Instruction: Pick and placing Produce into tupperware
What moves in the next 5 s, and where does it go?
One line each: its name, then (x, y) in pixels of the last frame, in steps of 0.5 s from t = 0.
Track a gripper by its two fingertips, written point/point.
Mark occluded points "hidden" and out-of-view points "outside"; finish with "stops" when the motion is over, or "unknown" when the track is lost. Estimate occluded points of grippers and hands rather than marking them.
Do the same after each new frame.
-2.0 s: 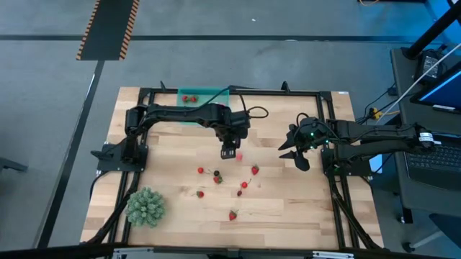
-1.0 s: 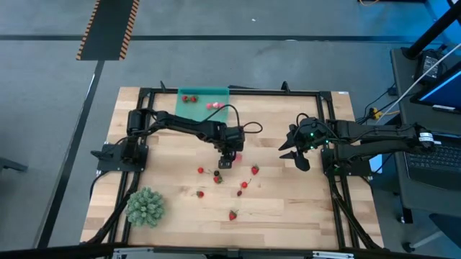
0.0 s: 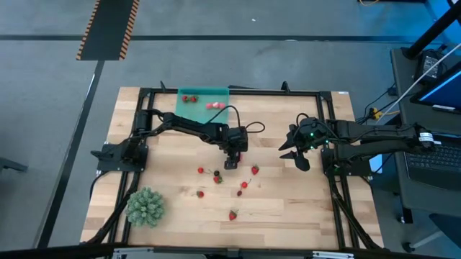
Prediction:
pink toy fruit: (239, 156) (239, 155) (237, 133) (232, 113) (218, 99) (206, 95) hidden hidden hidden hidden (211, 103)
pink toy fruit: (209, 106) (209, 106) hidden hidden hidden (209, 106) (209, 106) (209, 106) (209, 106) (209, 114) (203, 118)
robot's left gripper: (241, 152)/(240, 161) (241, 154)/(240, 159) (242, 140)/(241, 145) (231, 104)/(232, 110) (218, 94)/(219, 98) (205, 97)/(207, 101) (208, 97)/(211, 99) (213, 95)/(216, 97) (210, 99)/(213, 101) (210, 100)/(215, 103) (211, 95)/(216, 99)

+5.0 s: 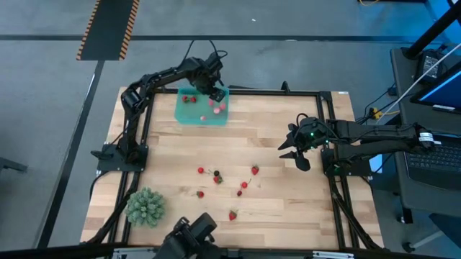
robot's left gripper: (211, 95)/(216, 99) (204, 114)/(208, 119) (203, 138)/(204, 146) (188, 154)/(190, 162) (191, 160)/(192, 168) (199, 164)/(198, 171) (200, 166)/(200, 173) (204, 166)/(204, 173) stops

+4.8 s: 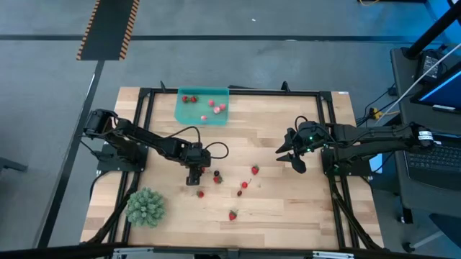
red cherry: (202, 170) (202, 170) hidden hidden hidden hidden hidden hidden hidden hidden (188, 113)
robot's left gripper: (204, 165)/(204, 172) (204, 166)/(204, 174) (204, 167)/(204, 173) (212, 159)/(211, 165) (211, 124)/(212, 130) (191, 99)/(194, 102) (191, 106)/(195, 109) (191, 109)/(194, 111) (190, 110)/(193, 113) stops

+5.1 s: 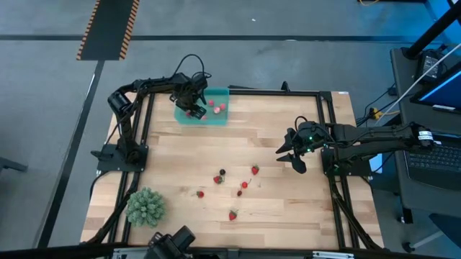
robot's left gripper: (187, 111)/(193, 116) (191, 104)/(196, 108) (192, 116)/(196, 122) (190, 134)/(192, 143) (186, 135)/(187, 144) (181, 141)/(183, 148) (193, 168)/(193, 174) (196, 184)/(195, 190) (193, 191)/(193, 197) (192, 191)/(192, 197) (195, 190)/(196, 195)

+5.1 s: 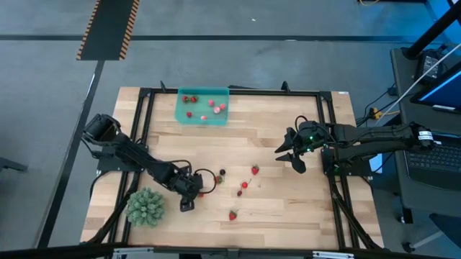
small red strawberry: (200, 194) (200, 194) (208, 176) (211, 152) hidden hidden hidden hidden hidden hidden hidden
robot's left gripper: (196, 191)/(196, 196) (196, 192)/(196, 193) (206, 181)/(206, 181) (206, 128)/(206, 128) (199, 102)/(199, 102) (202, 104)/(202, 104) (202, 107)/(202, 107) (202, 109)/(202, 109) (200, 101)/(205, 103) (196, 103)/(199, 106) (197, 118)/(198, 121)

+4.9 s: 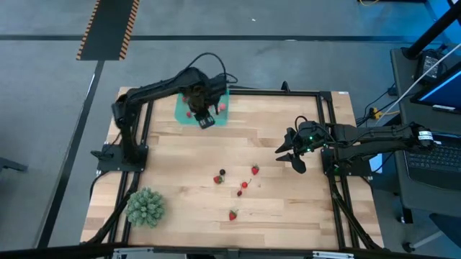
robot's left gripper: (199, 115)/(201, 118) (182, 128)/(184, 131) (194, 144)/(194, 146) (205, 149)/(205, 149) stops
robot's right gripper: (276, 160)/(275, 153) (276, 160)/(275, 153) (275, 159)/(274, 152) (269, 152)/(268, 143) (269, 153)/(268, 142) (263, 157)/(264, 147) (259, 164)/(260, 154) (256, 168)/(257, 158) (254, 168)/(255, 159) stops

